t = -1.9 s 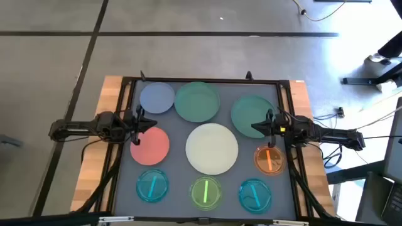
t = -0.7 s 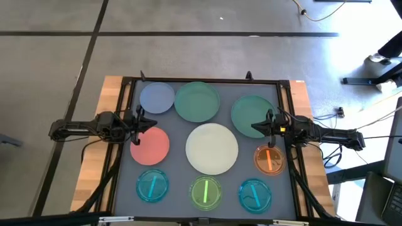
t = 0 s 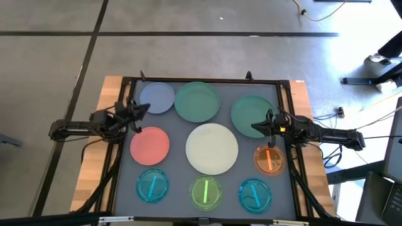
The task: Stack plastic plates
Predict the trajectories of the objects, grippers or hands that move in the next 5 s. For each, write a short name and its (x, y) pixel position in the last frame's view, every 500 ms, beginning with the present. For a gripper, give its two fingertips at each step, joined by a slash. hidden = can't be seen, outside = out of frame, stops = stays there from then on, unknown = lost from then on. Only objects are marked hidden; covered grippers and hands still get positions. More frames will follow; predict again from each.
robot's left gripper: (149, 104)/(149, 104) (154, 104)/(154, 104) (160, 107)/(160, 107) (168, 110)/(168, 110) (176, 108)/(176, 108) (190, 107)/(192, 112) (199, 109)/(201, 118) (200, 116)/(201, 124) (199, 114)/(200, 122) (195, 115)/(196, 122) (195, 116)/(196, 120)
robot's right gripper: (251, 126)/(251, 126) (252, 124)/(252, 123) (253, 117)/(253, 117) (240, 114)/(240, 114) (234, 112)/(234, 112) (236, 107)/(238, 102) (234, 109)/(238, 98) stops

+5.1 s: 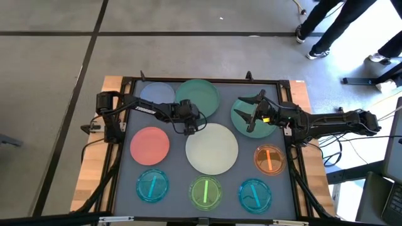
green plastic plate: (197, 99) (193, 99) (201, 115) (209, 131) (212, 141) (212, 144) stops
robot's left gripper: (195, 116)/(196, 119) (196, 119)/(196, 120) (201, 127)/(201, 127) (202, 150)/(202, 151) (199, 162)/(199, 163) (198, 163)/(198, 163) (199, 162)/(198, 164) (200, 158)/(199, 161) (194, 147)/(193, 151) (189, 143)/(189, 146) (189, 142)/(189, 146)
robot's right gripper: (234, 109)/(238, 99) (234, 109)/(238, 99) (234, 109)/(238, 99) (234, 109)/(238, 99) (234, 109)/(238, 99) (234, 110)/(238, 99) (234, 109)/(238, 99) (234, 110)/(238, 100) (235, 107)/(240, 98) (228, 112)/(233, 103) (236, 130)/(240, 121)

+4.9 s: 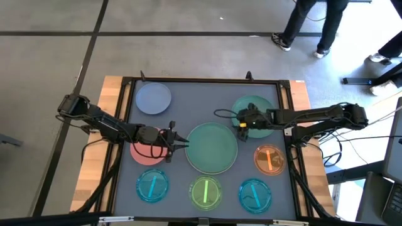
green plastic plate: (254, 116) (254, 116) (254, 116) (254, 116) (248, 116) (241, 117) (235, 117) (222, 131) (215, 139) stops
robot's left gripper: (189, 142)/(189, 146) (189, 142)/(189, 146) (189, 142)/(189, 146) (189, 142)/(189, 146) (189, 142)/(189, 146) (189, 142)/(189, 146) (189, 142)/(189, 146) (189, 142)/(189, 145) (185, 133)/(185, 136) stops
robot's right gripper: (233, 127)/(237, 118) (240, 135)/(244, 127) (243, 138)/(246, 130) (245, 136)/(246, 133) (246, 134)/(246, 134) (245, 132)/(245, 132) (234, 138)/(234, 138) (227, 155)/(227, 155) (224, 162)/(224, 162) (224, 163)/(224, 163) (223, 169)/(222, 165)

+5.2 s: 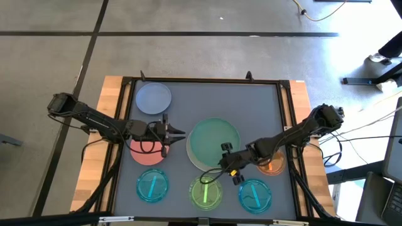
pink plastic plate: (150, 146) (150, 146) (150, 146) (150, 146) (150, 146) (150, 146) (150, 146) (150, 146) (150, 146) (151, 147) (160, 145)
robot's left gripper: (185, 133)/(185, 137) (185, 136)/(185, 140) (174, 135)/(175, 138) (176, 130)/(177, 135) (162, 122)/(163, 128) (157, 124)/(158, 130) (156, 124)/(157, 129) (155, 129)/(155, 134) (155, 131)/(155, 133) (155, 131)/(155, 132) (160, 128)/(160, 128)
robot's right gripper: (220, 171)/(218, 165) (213, 174)/(210, 167) stops

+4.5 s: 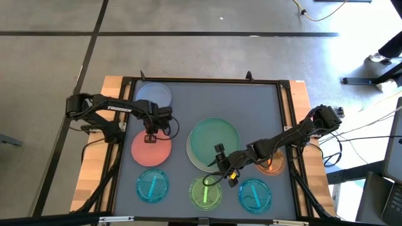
pink plastic plate: (151, 147) (160, 145) (169, 144) (190, 142) (209, 144) (213, 145) stops
robot's left gripper: (155, 131)/(155, 132) (160, 128)/(160, 128) (167, 125)/(167, 126) (188, 120)/(188, 121) (206, 125)/(206, 126) (208, 127)/(208, 128) (207, 124)/(207, 128) (197, 123)/(197, 128) (181, 117)/(182, 122) (164, 108)/(166, 111) (165, 108)/(168, 111)
robot's right gripper: (211, 173)/(208, 166) (212, 173)/(209, 166) (220, 167)/(218, 159) (226, 168)/(224, 160) (231, 153)/(230, 145) (223, 148)/(223, 140) stops

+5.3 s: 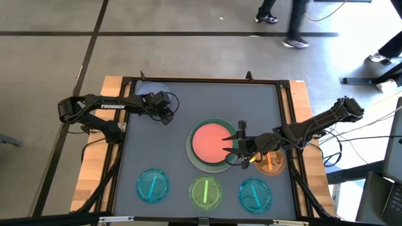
light blue plastic plate: (153, 98) (153, 98) (154, 98) (156, 98) (169, 100) (183, 106) (197, 117) (205, 129) (210, 141) stops
robot's left gripper: (165, 107)/(168, 111) (163, 108)/(165, 111) (164, 111)/(164, 112) (164, 112)/(165, 112) (174, 114)/(174, 114) (186, 123)/(186, 123) (195, 135)/(195, 135) (204, 149)/(204, 150) (206, 153)/(205, 155) (201, 150)/(200, 155) (188, 150)/(187, 155)

